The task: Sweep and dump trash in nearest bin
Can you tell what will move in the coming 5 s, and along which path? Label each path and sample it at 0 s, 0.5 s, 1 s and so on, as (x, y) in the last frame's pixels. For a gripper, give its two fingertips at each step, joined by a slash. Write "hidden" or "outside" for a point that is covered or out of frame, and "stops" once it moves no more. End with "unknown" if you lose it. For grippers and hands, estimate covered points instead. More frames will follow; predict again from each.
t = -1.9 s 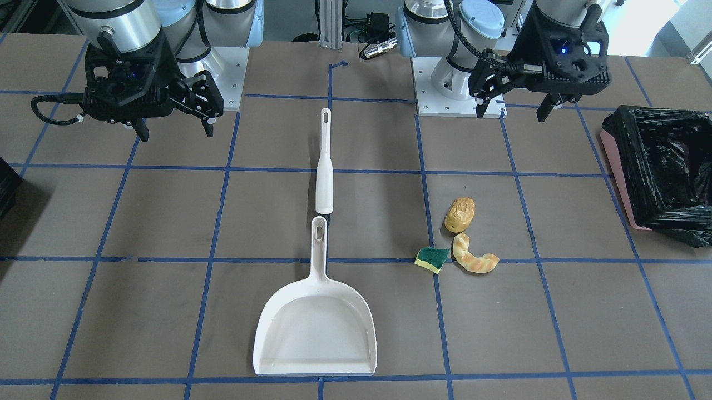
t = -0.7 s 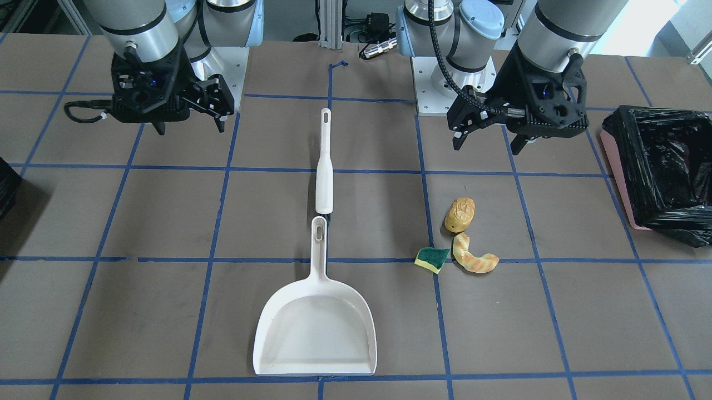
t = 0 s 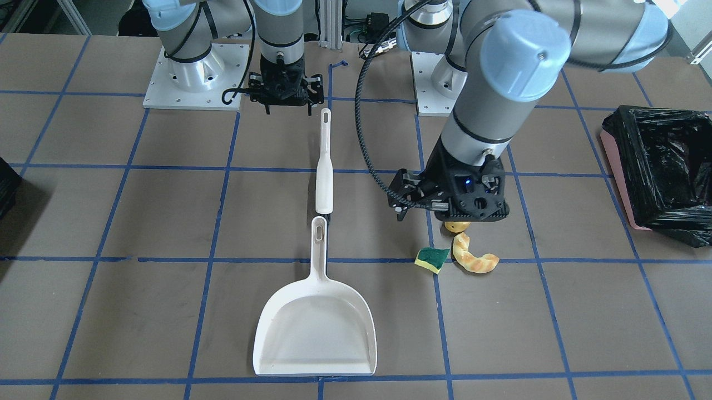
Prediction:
white hand brush: (324, 173) (324, 173) (324, 173) hidden hidden hidden hidden (324, 174) (330, 181) (349, 189) (374, 197)
white dustpan: (316, 320) (316, 320) (316, 320) (316, 320) (312, 318) (310, 316) (383, 330) (455, 337) (527, 287) (553, 261) (561, 246)
robot's left gripper: (444, 221)/(394, 221) (388, 237)/(340, 235) (350, 244)/(306, 241) (336, 245)/(295, 241) (326, 240)/(308, 238) (324, 236)/(309, 234) (365, 260)/(348, 255) (498, 260)/(481, 252) (602, 235)/(588, 222) (648, 219)/(641, 204) (650, 229)/(644, 215)
robot's right gripper: (311, 114)/(274, 113) (337, 119)/(303, 117) (344, 122)/(315, 121) (341, 125)/(316, 124) (337, 126)/(312, 125) (332, 127)/(315, 126) (328, 127)/(318, 127) (329, 129)/(319, 128) (341, 132)/(331, 131) (364, 143)/(353, 140) (398, 154)/(388, 151)

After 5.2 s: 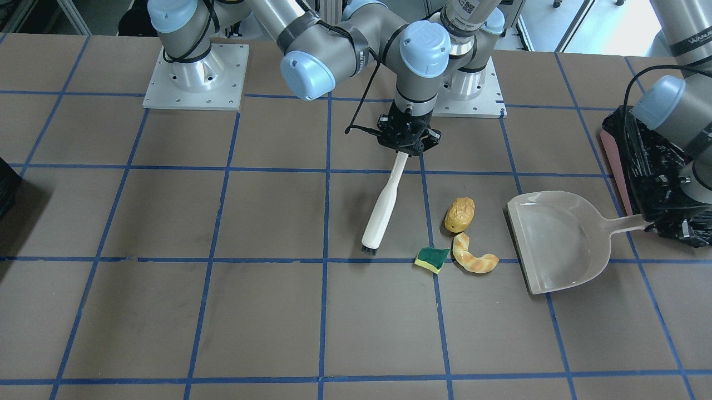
white hand brush: (386, 201) (408, 197) (430, 193) (441, 199) (478, 219) (496, 224) (519, 220) (523, 217) (498, 214) (472, 211) (442, 233)
yellow-brown potato: (459, 214) (459, 214) (459, 214) (459, 214) (497, 223) (518, 220) (535, 218) (546, 217) stops
curved croissant: (473, 258) (473, 258) (473, 258) (473, 258) (491, 273) (509, 282) (522, 283) (529, 282) (526, 280) stops
green and yellow sponge: (432, 260) (432, 260) (432, 260) (432, 260) (449, 274) stops
robot's left gripper: (643, 232)/(638, 218) (637, 238)/(633, 224) (635, 240)/(631, 226) stops
robot's right gripper: (418, 153)/(408, 149) (438, 141)/(429, 136) (455, 149)/(446, 145) (470, 156)/(460, 152) (491, 169)/(481, 167) (505, 174)/(494, 174) (505, 171)/(495, 174) (508, 158)/(498, 162) (495, 139)/(484, 142) (466, 151)/(455, 152) (431, 167)/(419, 165)

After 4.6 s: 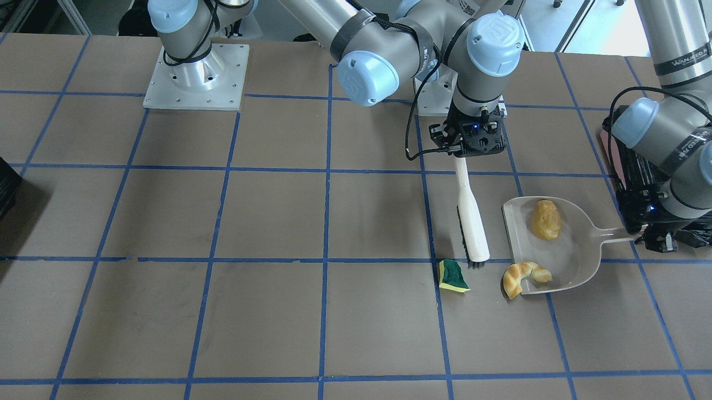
white hand brush: (469, 211) (438, 236) (411, 259) (434, 261) (457, 263) (479, 257) (501, 243) (524, 230) (505, 225) (450, 227) (397, 228)
curved croissant: (524, 278) (523, 278) (523, 279) (523, 279) (523, 279) (529, 276) (539, 272) (549, 268) (555, 265) (557, 265) (561, 263)
green and yellow sponge: (452, 277) (452, 277) (453, 277) (465, 275) (478, 274) (495, 267) (517, 255) (539, 243) (549, 238) (551, 238) (555, 237)
robot's right gripper: (461, 152)/(450, 153) (428, 170)/(417, 168) (431, 197)/(419, 194) (442, 207)/(431, 203) (457, 209)/(447, 206) (474, 198)/(464, 198) (491, 185)/(481, 188) (501, 174)/(491, 178) (490, 169)/(481, 174) (459, 174)/(448, 177) (391, 153)/(378, 155)

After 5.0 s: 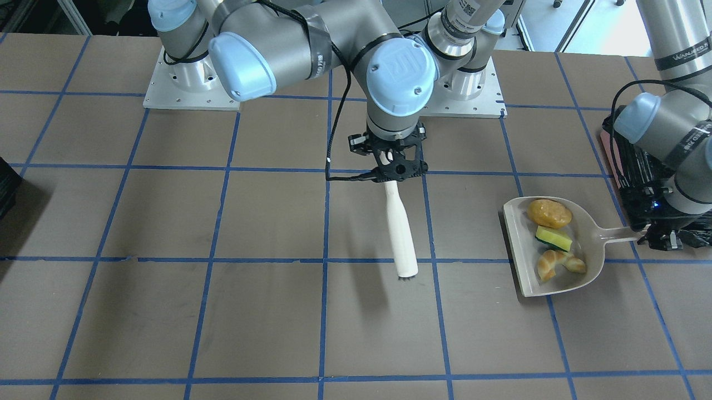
white hand brush: (399, 229) (359, 212) (322, 197) (326, 196) (327, 192) (328, 188) stops
white dustpan: (560, 243) (604, 226) (647, 208) (680, 185) (692, 166) (703, 147) (704, 145) (705, 143) (706, 136) (706, 126) (704, 140)
yellow-brown potato: (550, 213) (587, 194) (625, 175) (667, 152) (689, 138) (709, 126) hidden hidden hidden hidden hidden
curved croissant: (558, 264) (605, 247) (652, 229) (696, 203) hidden hidden hidden hidden hidden (691, 180) (680, 188)
green and yellow sponge: (553, 238) (596, 220) (639, 202) (685, 177) hidden hidden hidden (670, 173) (665, 172) (657, 170) (656, 170)
robot's left gripper: (640, 243)/(635, 229) (657, 231)/(651, 218) outside outside outside outside outside outside outside outside outside
robot's right gripper: (394, 156)/(382, 158) (338, 134)/(326, 134) (328, 142)/(318, 142) (334, 140)/(324, 139) (334, 137)/(324, 137) (331, 136)/(321, 135) (331, 136)/(321, 136) (331, 136)/(321, 136) (335, 137)/(318, 136) (343, 137)/(309, 136) (349, 143)/(311, 142)

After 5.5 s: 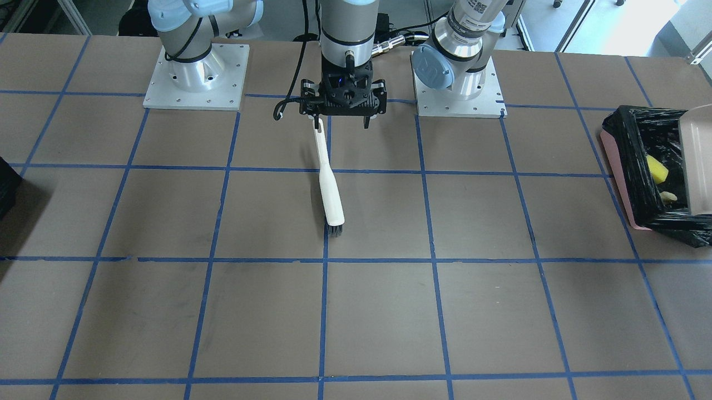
white dustpan: (701, 159) (669, 207) (637, 255) (605, 303) (520, 308) (433, 311) (368, 313) (339, 314) (334, 315) (329, 315) (326, 314)
robot's left gripper: outside outside outside (673, 222)/(652, 212) (549, 227)/(530, 220) (452, 227)/(436, 221) (402, 227)/(386, 222) (366, 230)/(351, 225) (354, 232)/(339, 228) (348, 233)/(333, 231) (342, 234)/(327, 232)
robot's right gripper: (363, 128)/(318, 128) (319, 108)/(266, 107) (226, 114)/(165, 117) (177, 119)/(113, 123) stops

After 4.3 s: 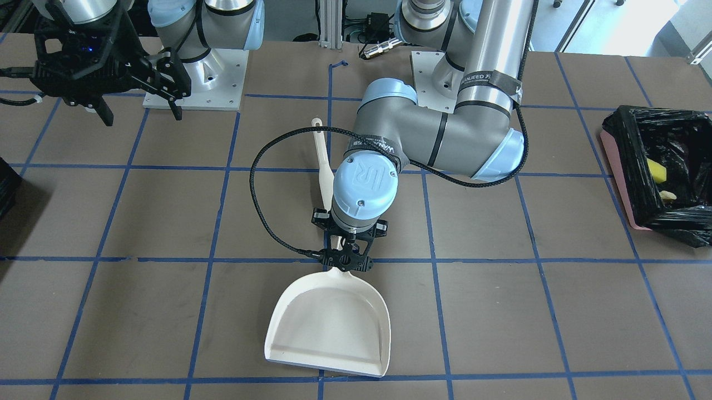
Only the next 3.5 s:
robot's left gripper: (353, 233)/(337, 230) (343, 233)/(328, 231) (341, 233)/(326, 231) (342, 230)/(324, 228) (346, 225)/(311, 223) (378, 221)/(333, 219) (452, 206)/(401, 198) (516, 168)/(460, 164)

